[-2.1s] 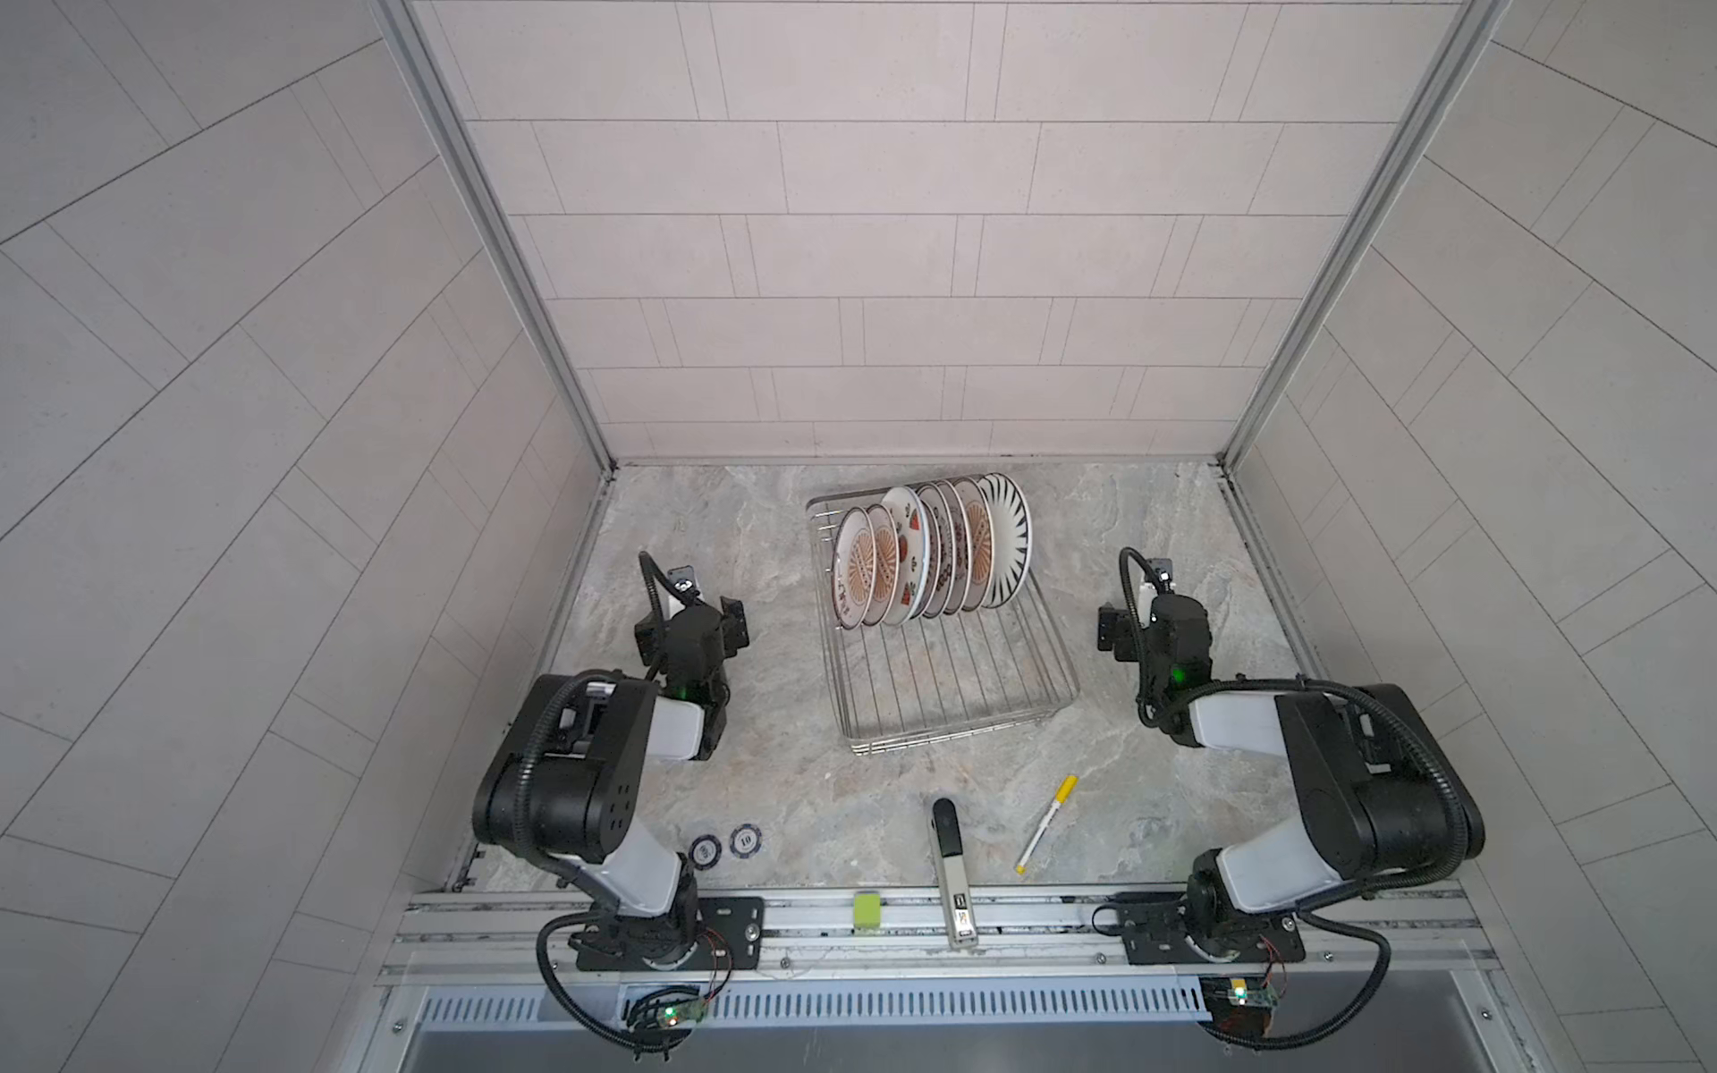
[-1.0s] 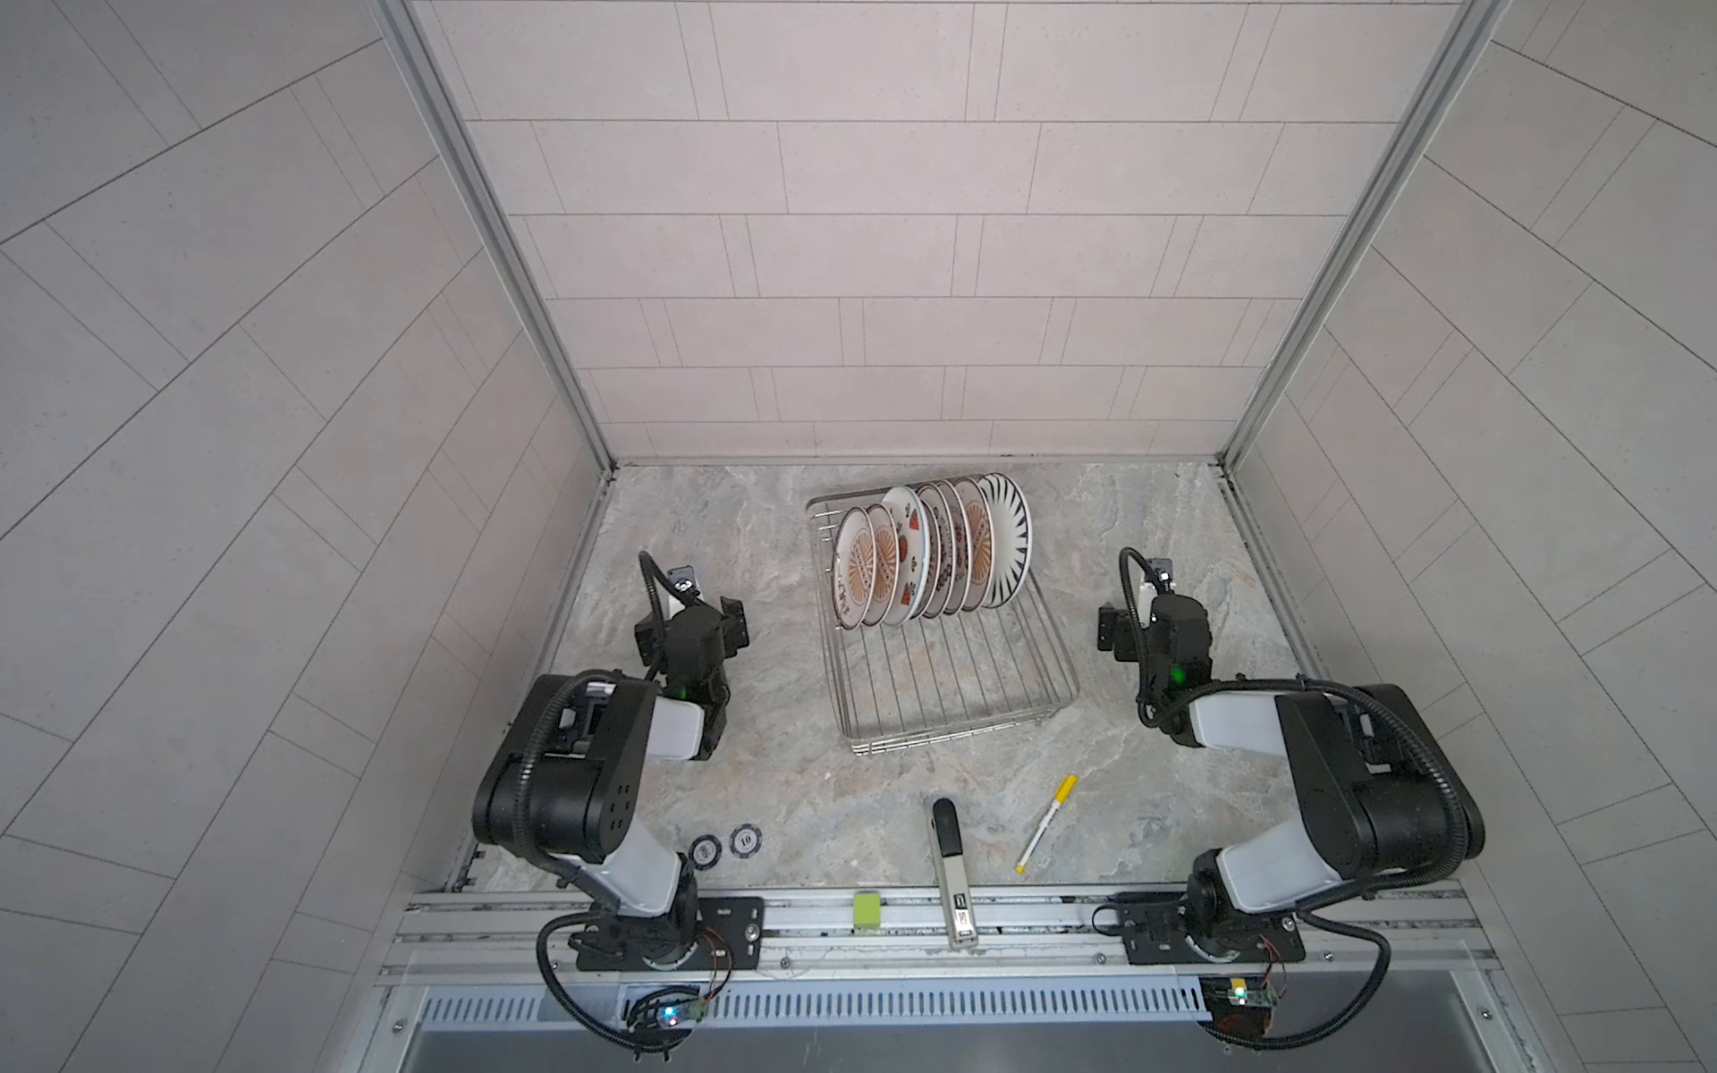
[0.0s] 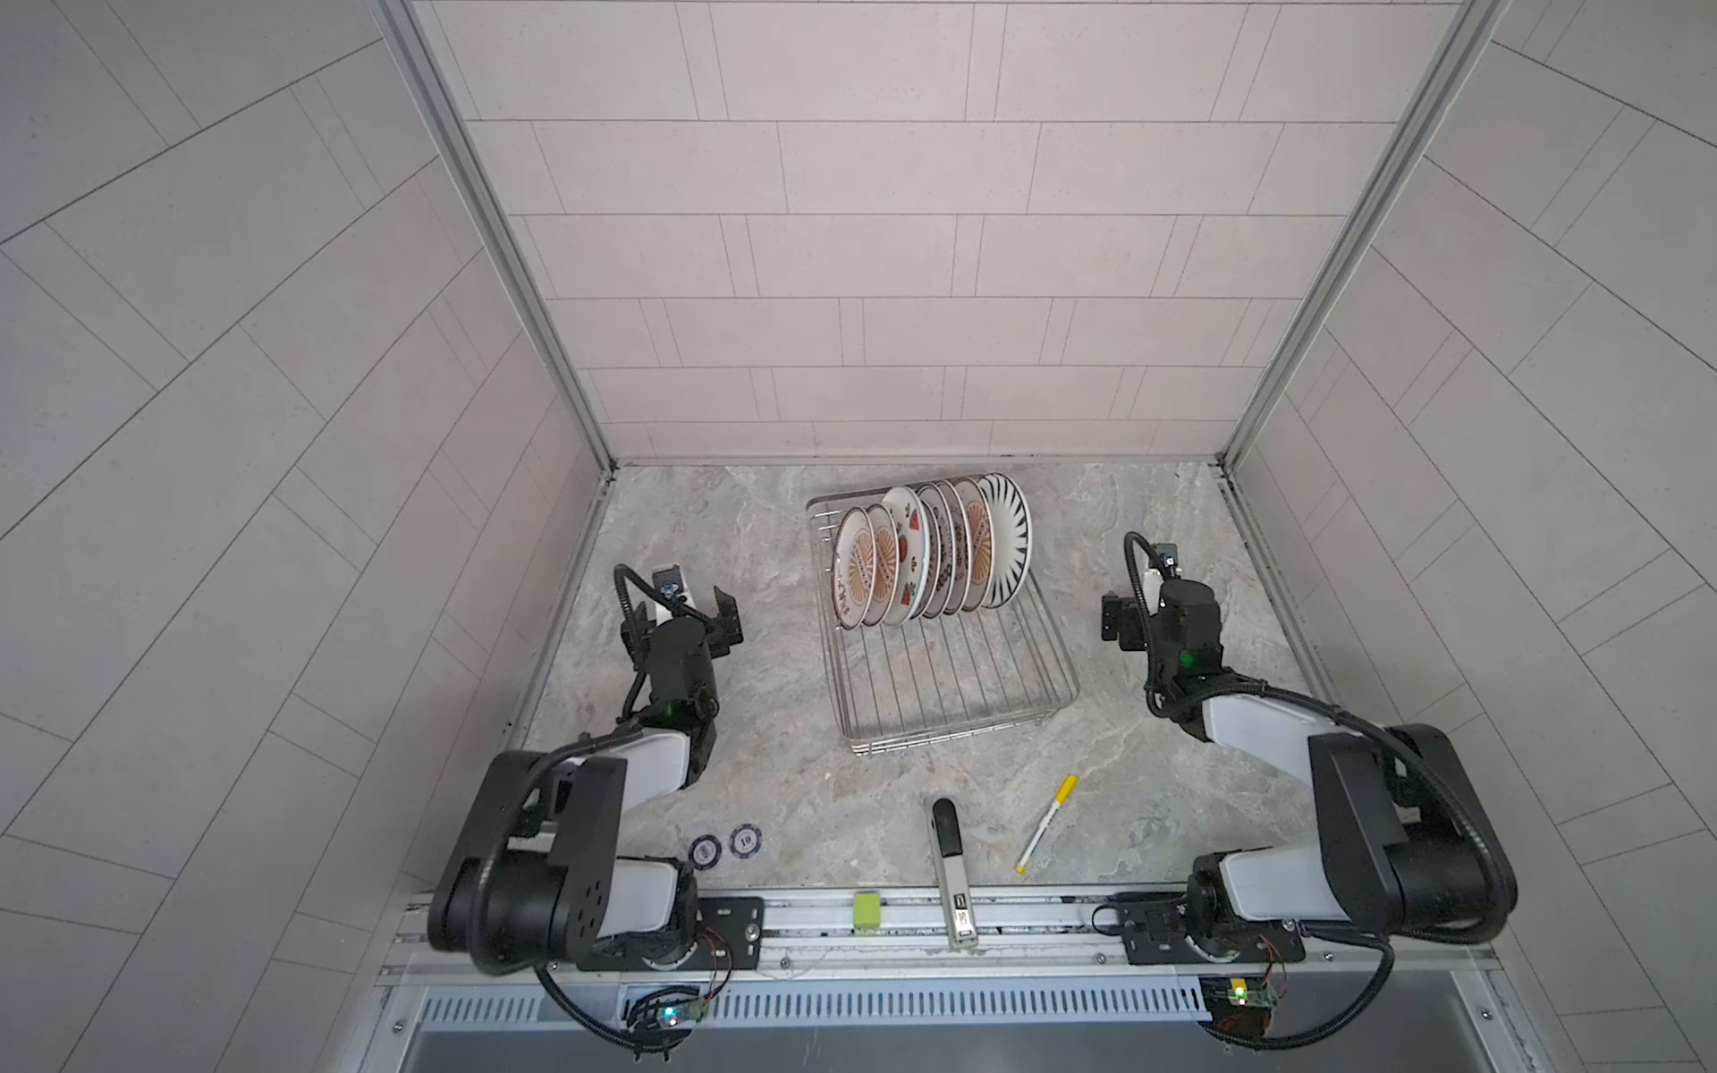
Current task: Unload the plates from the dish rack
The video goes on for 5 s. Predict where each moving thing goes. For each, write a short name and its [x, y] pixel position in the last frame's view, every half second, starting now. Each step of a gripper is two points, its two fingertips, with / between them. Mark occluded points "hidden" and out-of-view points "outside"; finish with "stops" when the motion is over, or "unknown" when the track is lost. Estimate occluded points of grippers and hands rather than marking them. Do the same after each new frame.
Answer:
robot's left gripper: [647, 603]/[716, 588] [686, 579]/[739, 554] [687, 528]/[739, 512] [707, 551]/[750, 527] [811, 553]/[863, 548] [844, 561]/[898, 561] [830, 550]/[888, 549] [827, 557]/[884, 556] stops
robot's right gripper: [1111, 590]/[1177, 591] [1154, 541]/[1224, 562] [1132, 512]/[1193, 536] [1051, 498]/[1116, 505] [998, 506]/[1060, 501] [978, 521]/[1028, 513] [926, 529]/[954, 522] [914, 530]/[932, 526] [911, 535]/[926, 531] [914, 525]/[921, 524] [912, 521]/[918, 520]

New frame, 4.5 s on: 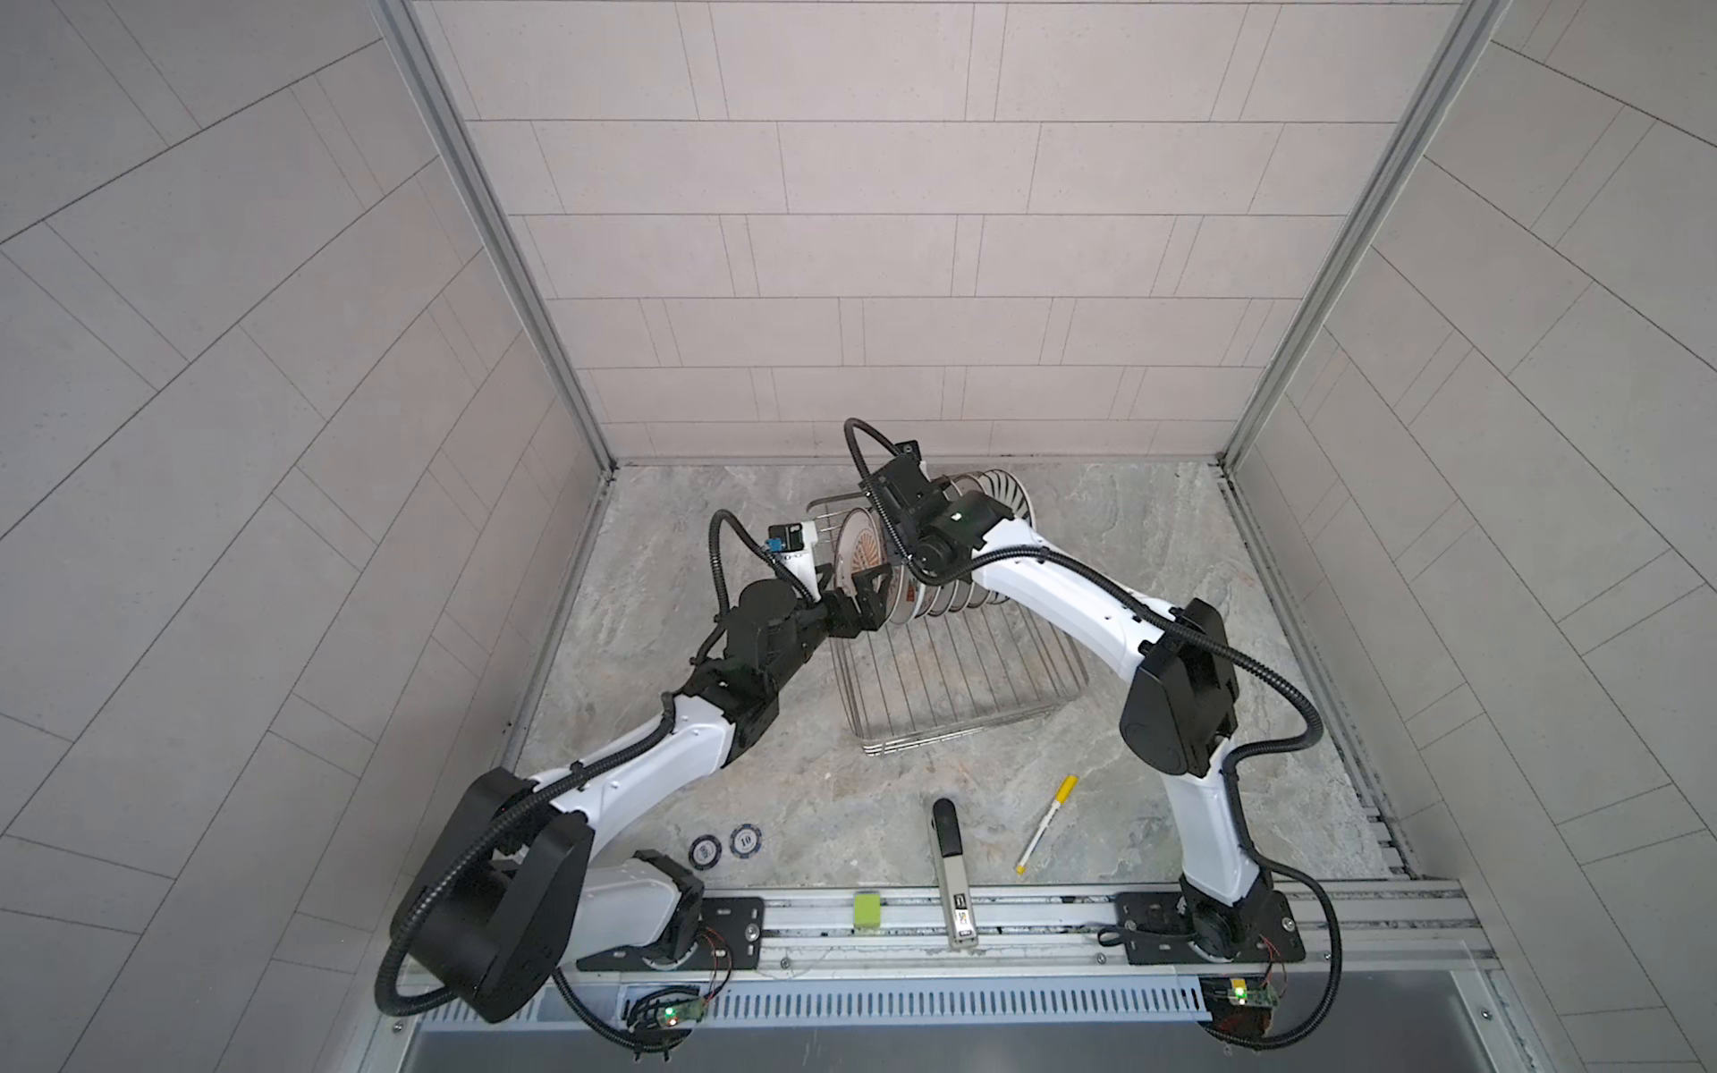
white plate with watermelon pattern: [909, 550] [912, 543] [915, 536] [927, 534] [967, 541] [986, 541] [967, 531] [962, 531] [961, 534] [952, 535] [880, 524]
robot's left gripper: [833, 563]/[888, 563] [826, 568]/[879, 565] [824, 566]/[877, 562] [825, 560]/[877, 557] [844, 561]/[892, 566] [883, 574]/[927, 589] [897, 562]/[926, 569] [907, 550]/[912, 550] [906, 546]/[908, 546] [900, 550]/[902, 549] [838, 540]/[841, 538]
robot's right gripper: [914, 525]/[921, 524] [912, 521]/[918, 520] [914, 512]/[920, 510] [954, 492]/[961, 491] [1010, 516]/[1017, 515] [1041, 520]/[1045, 521] [1029, 504]/[1031, 504] [1020, 506]/[1022, 506] [1007, 507]/[1015, 507] [983, 512]/[1021, 513] [997, 519]/[1054, 512]

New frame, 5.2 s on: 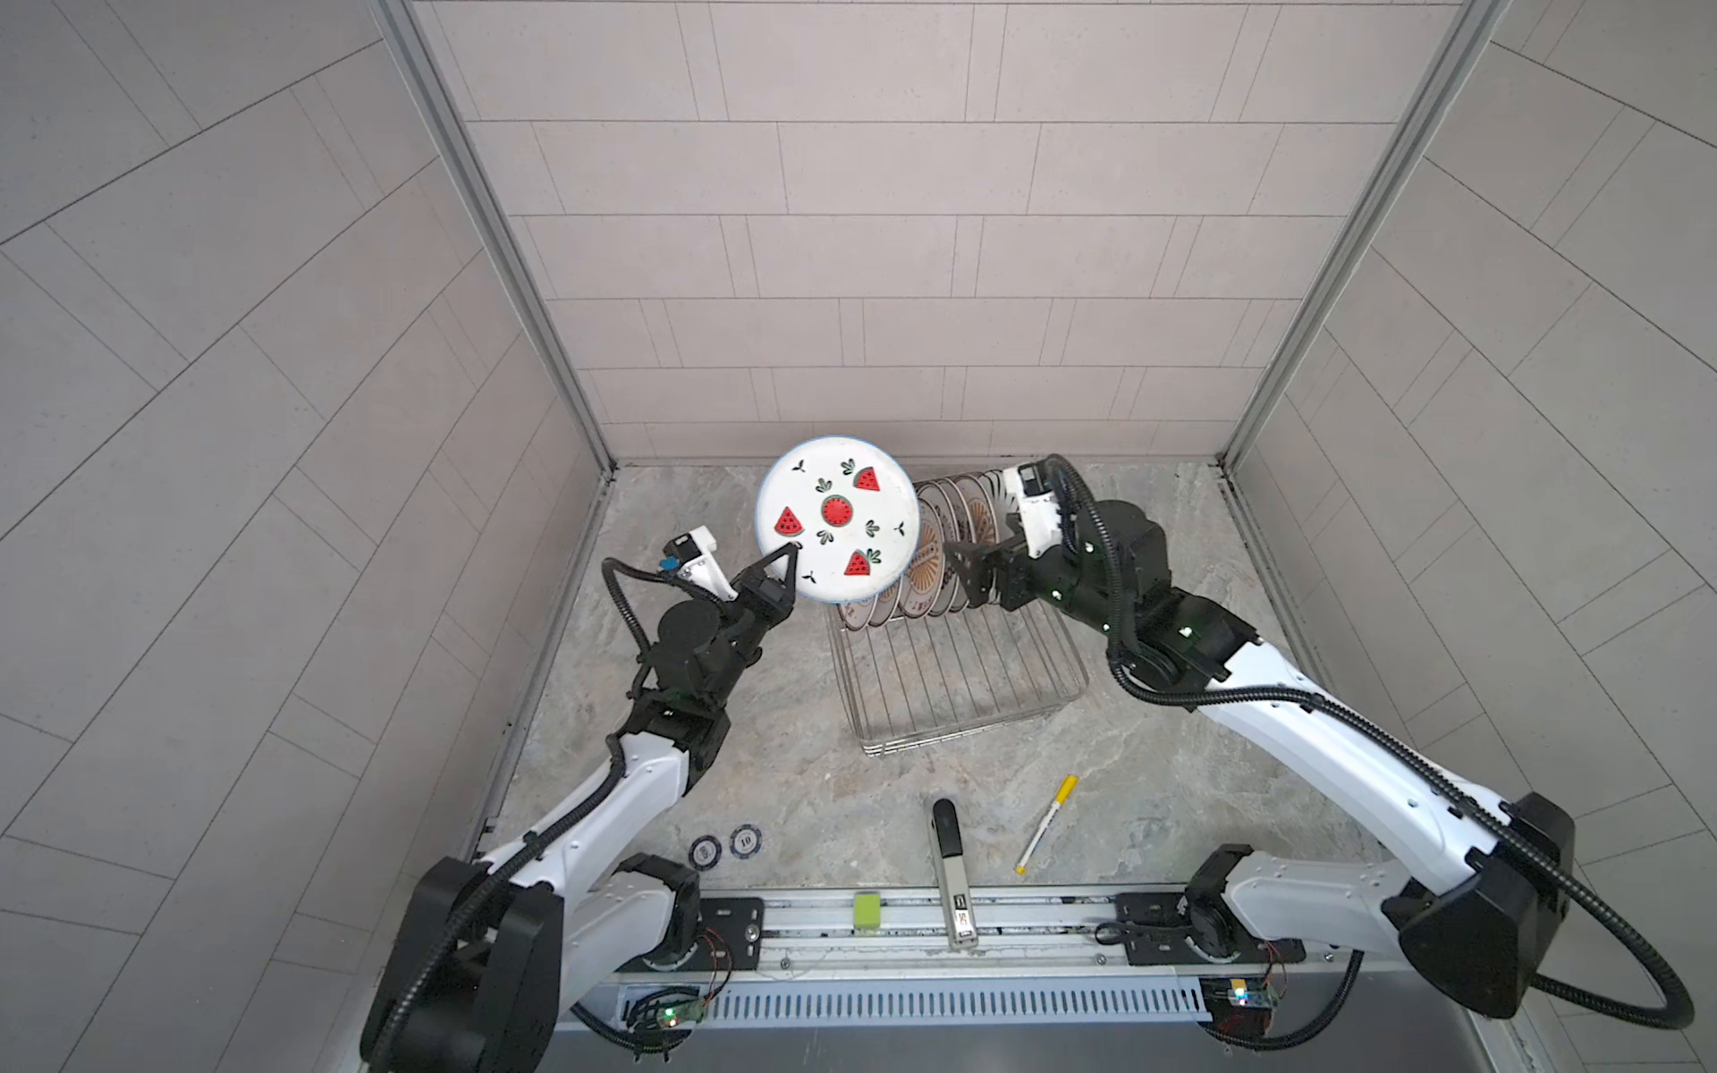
white plate with watermelon pattern: [837, 518] [741, 547] [720, 576] [706, 593] [701, 591] [702, 571] stops
robot's left gripper: [790, 544]/[793, 542] [705, 584]/[706, 581] [686, 615]/[687, 611] [686, 632]/[687, 627] [684, 630]/[685, 625] [689, 611]/[688, 607] [695, 596]/[694, 589] [689, 601]/[686, 574] [680, 617]/[674, 564] [661, 639]/[659, 583] [705, 584]/[727, 535]
robot's right gripper: [945, 545]/[1003, 522] [820, 574]/[875, 531] [767, 601]/[817, 556] [738, 612]/[784, 569] [736, 614]/[781, 571] [739, 618]/[783, 576] [739, 611]/[782, 571] [741, 610]/[784, 570] [740, 605]/[784, 566] [763, 582]/[814, 540] [860, 559]/[927, 525]

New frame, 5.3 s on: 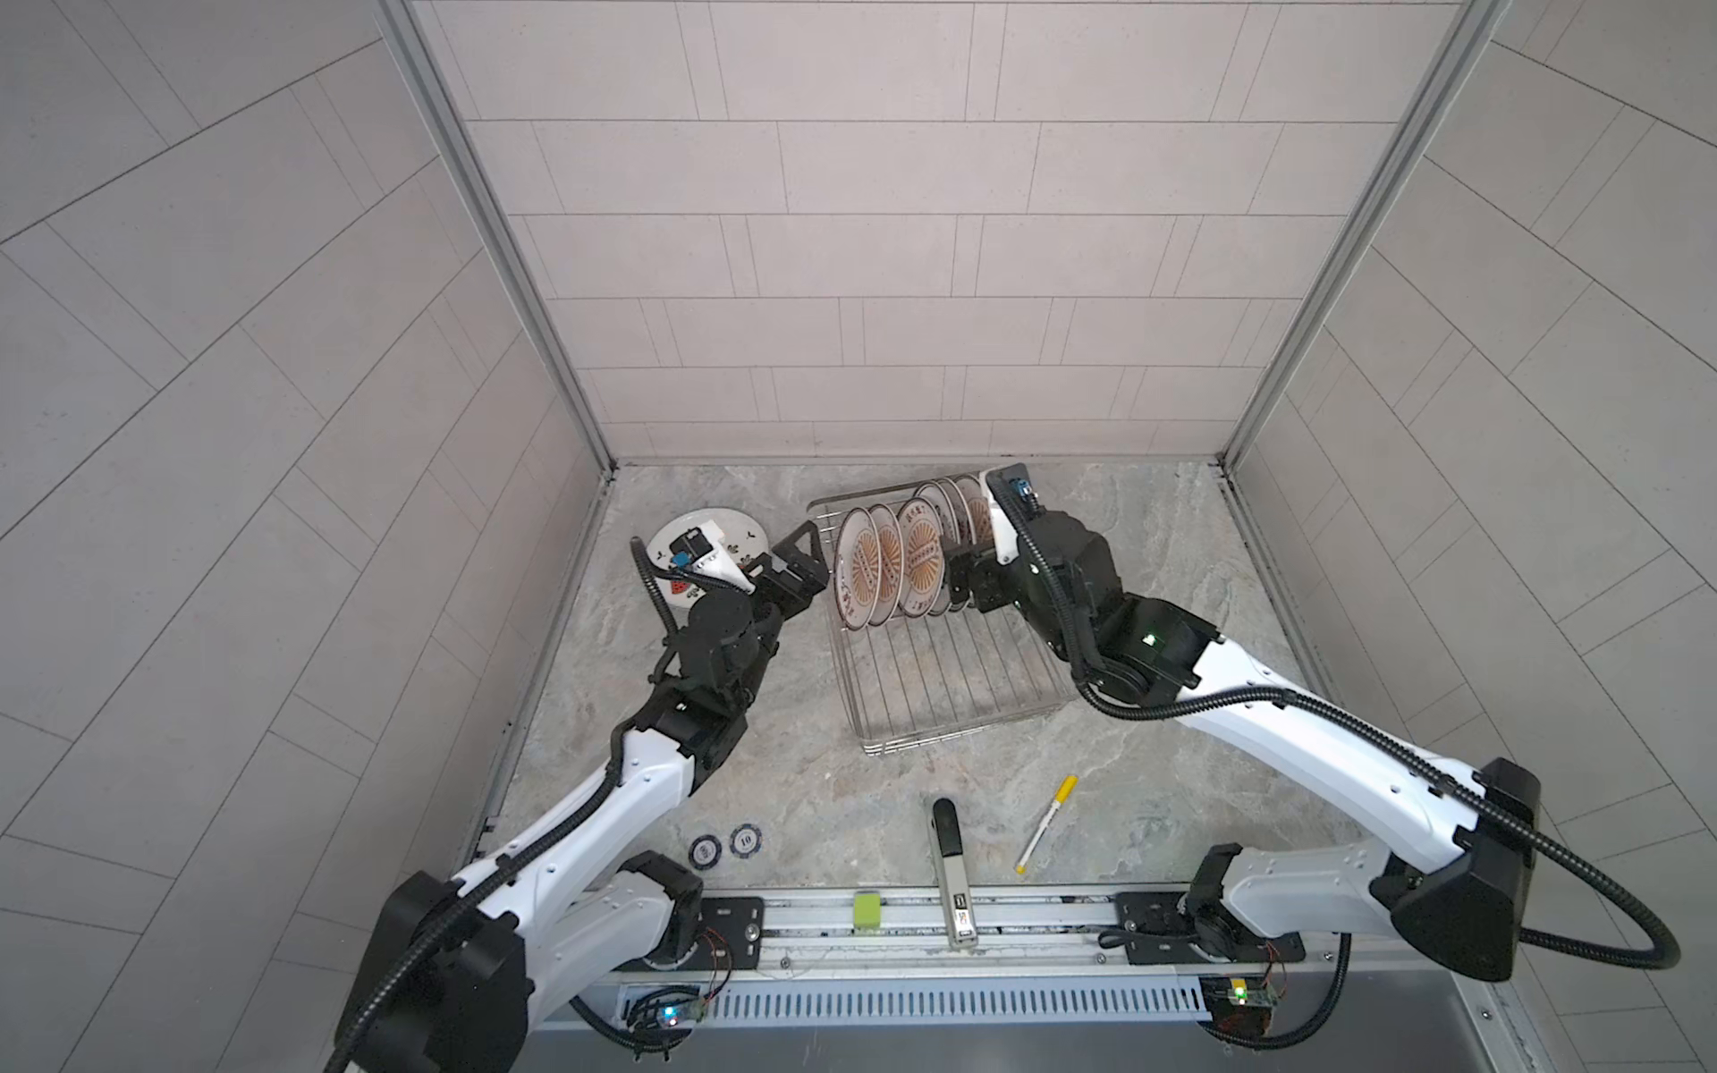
white plate with dark radial stripes: [1003, 536] [1003, 536] [1003, 536] [1003, 536] [1003, 536] [1005, 536] [1008, 538] [1011, 541] [1035, 542] [1068, 550] [1074, 576]
robot's left gripper: [764, 552]/[806, 521] [876, 522]/[941, 525] [929, 526]/[993, 546] [932, 529]/[995, 548] [936, 528]/[999, 547] [928, 531]/[991, 548] [908, 532]/[973, 544] [901, 535]/[967, 547] [898, 540]/[963, 553] [898, 539]/[961, 554] [902, 564]/[958, 589]
robot's right gripper: [935, 540]/[1007, 517] [1022, 523]/[1095, 518] [1016, 507]/[1077, 510] [1014, 510]/[1040, 511] [1012, 521]/[1030, 521] [1009, 529]/[1020, 529] [1006, 529]/[1014, 528] [1014, 535]/[1022, 535] [1037, 532]/[1046, 531] [1081, 547]/[1091, 547] [1103, 582]/[1113, 582]

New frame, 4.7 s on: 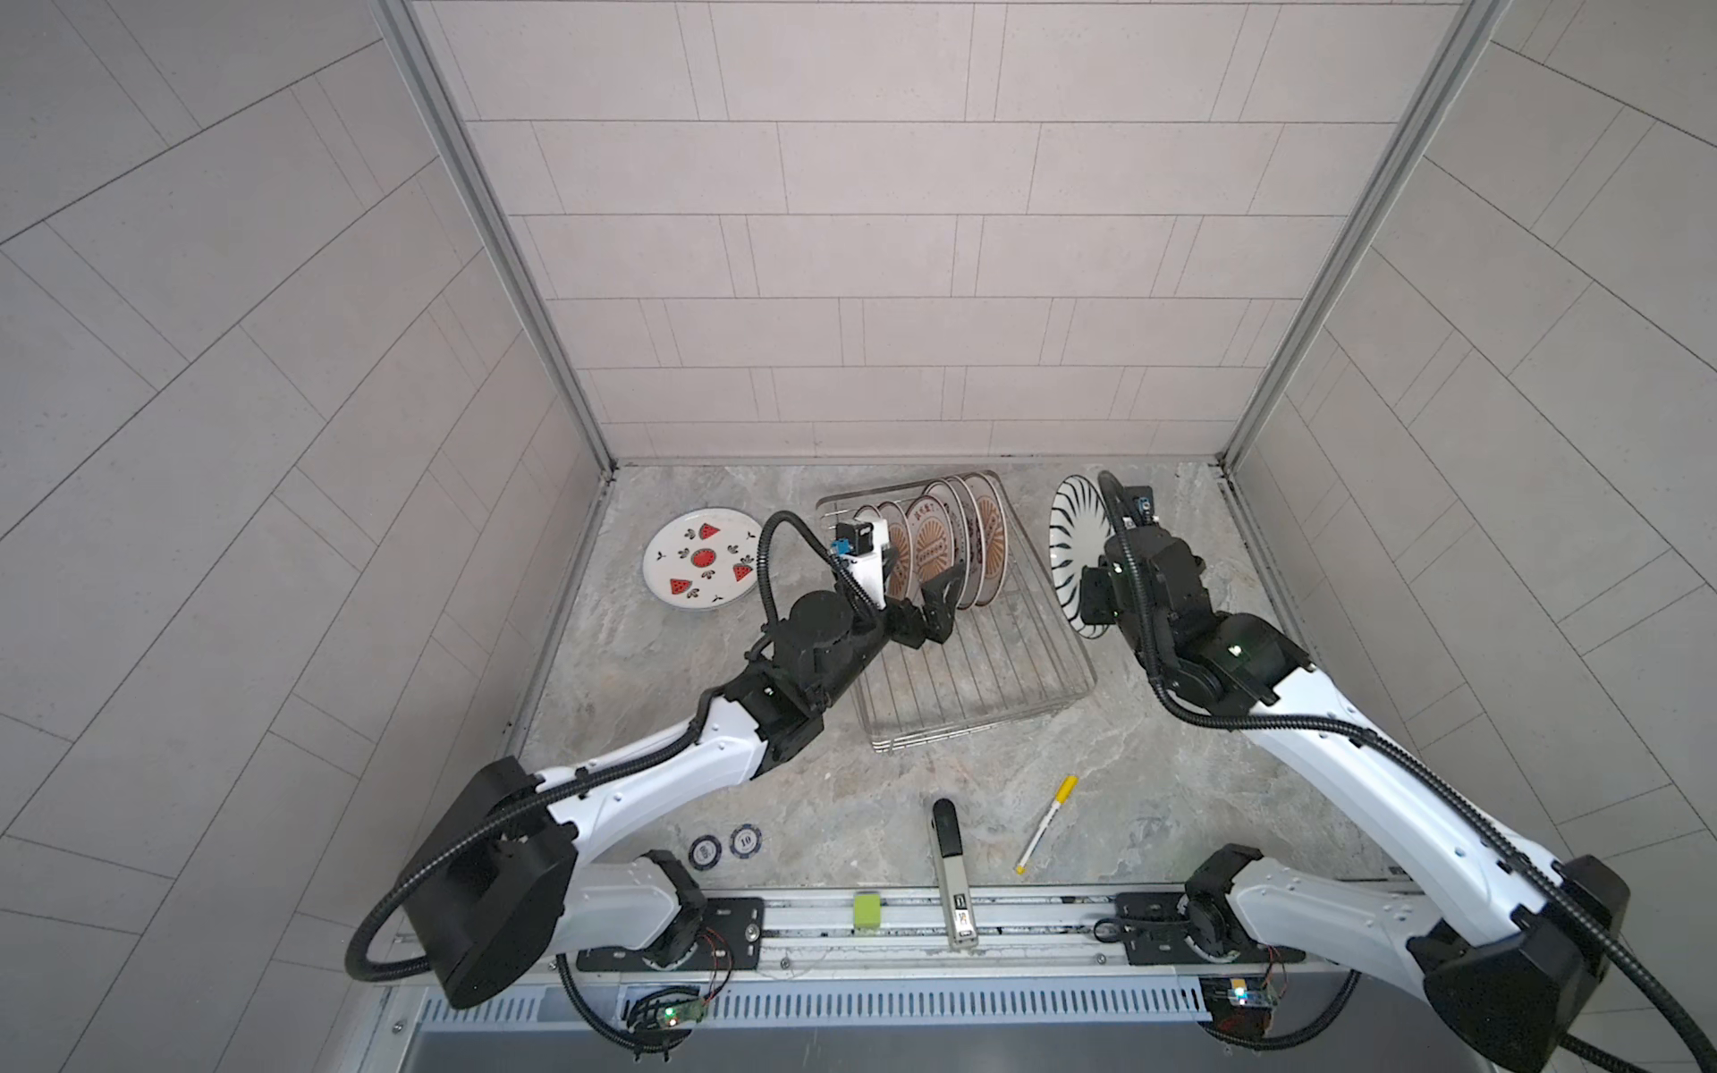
white plate with dark radial stripes: [1081, 555] [1069, 589] [1019, 608] [966, 613] [940, 606] [935, 600] [904, 597] [831, 583] [760, 576] [709, 569] [690, 558]
robot's left gripper: [902, 548]/[963, 565] [904, 600]/[954, 624] [903, 631]/[945, 654] [891, 639]/[920, 640] [906, 631]/[913, 627] [902, 623]/[904, 620] [884, 619]/[886, 616] [803, 606]/[804, 602] [742, 607]/[742, 602] [690, 601]/[690, 595] [677, 591]/[678, 584]
robot's right gripper: [1098, 557]/[1108, 557] [1101, 598]/[1110, 598] [1037, 615]/[1043, 615] [979, 617]/[983, 618] [978, 607]/[981, 608] [972, 601]/[974, 603] [961, 606]/[991, 614] [939, 628]/[999, 611] [849, 639]/[909, 605] [771, 642]/[826, 602] [735, 638]/[785, 597]

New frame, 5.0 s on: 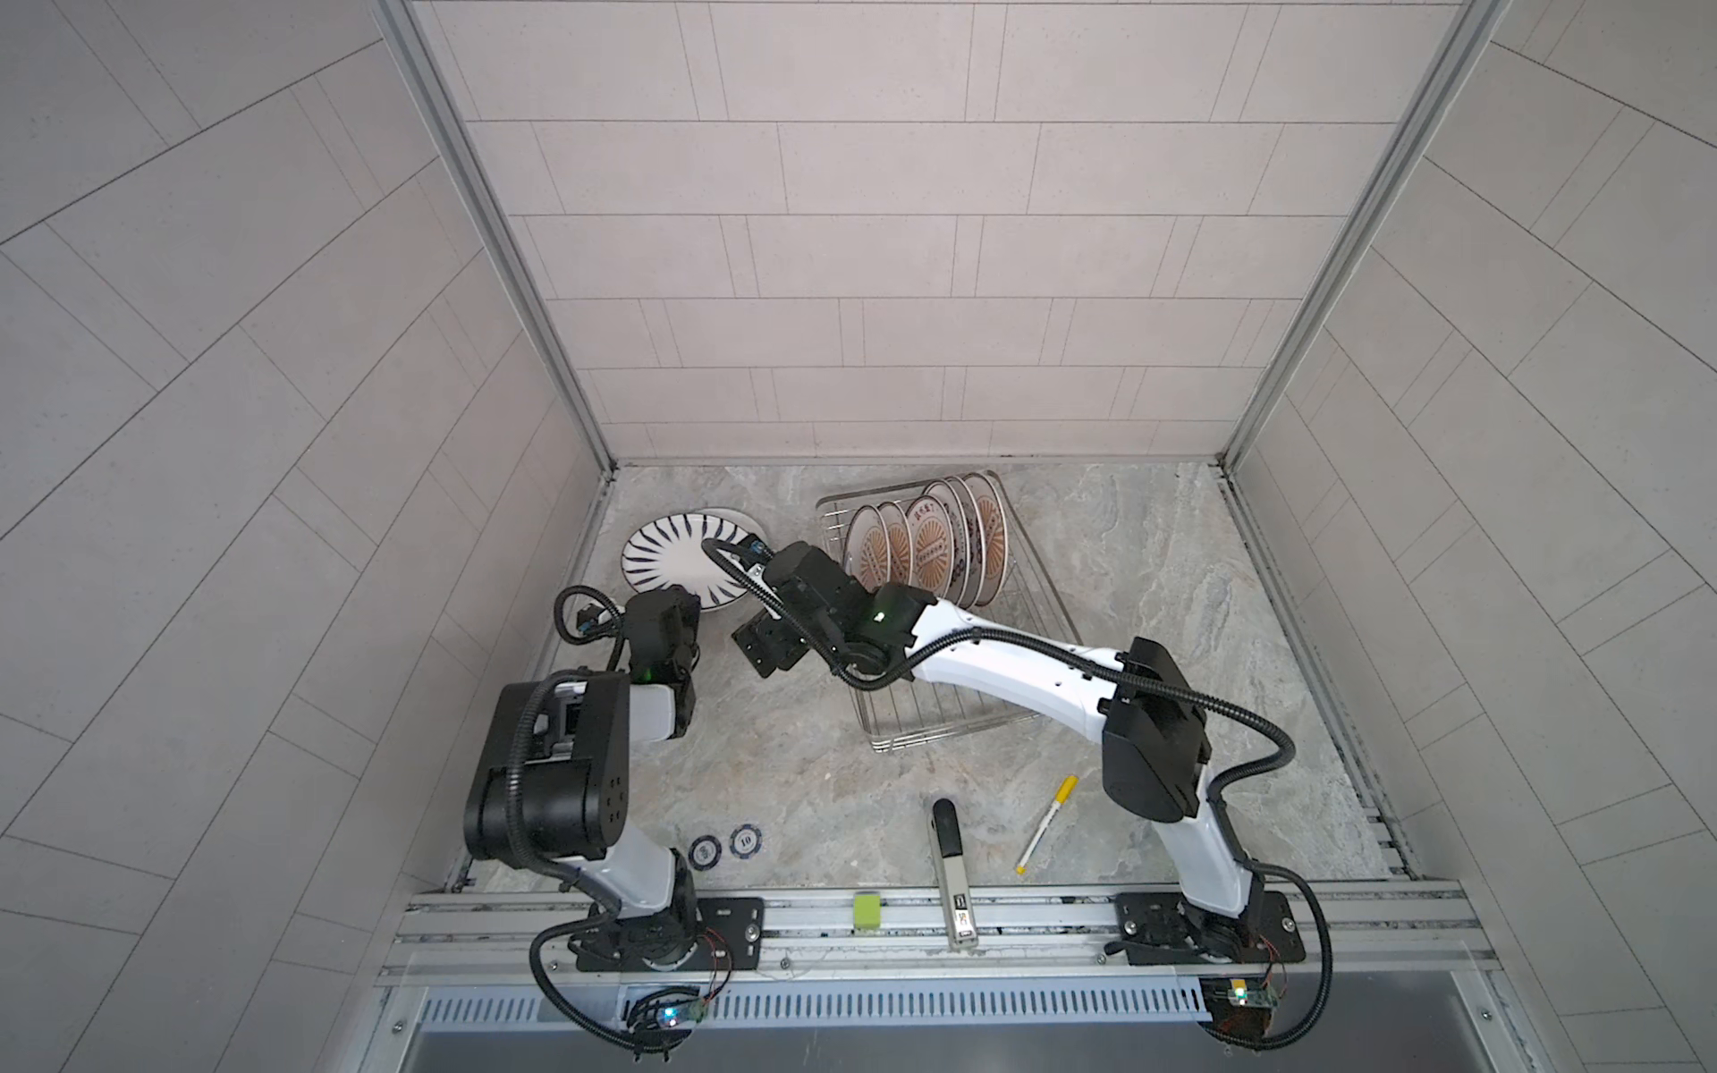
robot's left gripper: [677, 591]/[678, 584] [680, 589]/[681, 583] [682, 587]/[683, 580] [677, 599]/[681, 579] [664, 608]/[672, 587] [655, 604]/[662, 587] [639, 600]/[654, 561] [696, 576]/[724, 536] [817, 584]/[856, 584] [885, 613]/[929, 626] [899, 618]/[945, 632]
robot's right gripper: [735, 638]/[785, 597] [734, 639]/[784, 598] [742, 643]/[790, 603] [750, 635]/[797, 596] [756, 630]/[802, 595] [757, 630]/[803, 596] [769, 639]/[814, 603] [826, 622]/[890, 577] [938, 579]/[1000, 556] [950, 540]/[973, 534] [955, 530]/[968, 527]

